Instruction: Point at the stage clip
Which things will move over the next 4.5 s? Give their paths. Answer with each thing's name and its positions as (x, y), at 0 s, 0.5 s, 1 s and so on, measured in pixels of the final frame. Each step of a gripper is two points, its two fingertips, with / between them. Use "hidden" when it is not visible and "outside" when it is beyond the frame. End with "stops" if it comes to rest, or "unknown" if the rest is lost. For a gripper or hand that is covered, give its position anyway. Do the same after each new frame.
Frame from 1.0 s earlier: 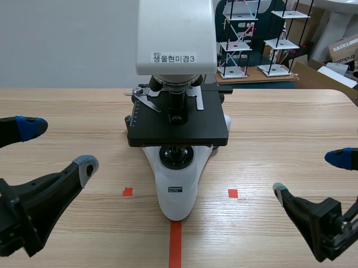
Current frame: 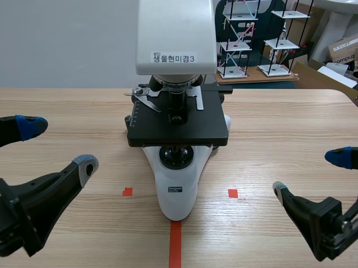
left gripper: (46, 124)/(94, 160) (57, 99)/(70, 110) (66, 71)/(72, 78) (84, 76)/(88, 82) (98, 72)/(102, 77) stops
right gripper: (326, 156)/(276, 184) (326, 155)/(276, 183) (326, 149)/(274, 177) (326, 144)/(274, 172) stops

